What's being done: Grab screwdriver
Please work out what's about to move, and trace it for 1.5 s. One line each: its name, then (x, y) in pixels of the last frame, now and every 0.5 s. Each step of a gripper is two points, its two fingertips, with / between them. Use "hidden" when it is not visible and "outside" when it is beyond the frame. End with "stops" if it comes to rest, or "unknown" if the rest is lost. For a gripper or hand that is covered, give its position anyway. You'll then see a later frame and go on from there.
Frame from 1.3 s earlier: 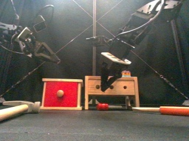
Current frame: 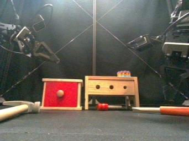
right gripper: (170, 102)/(166, 99) (176, 108)/(171, 104) (175, 114)/(171, 110) (173, 116)/(171, 112)

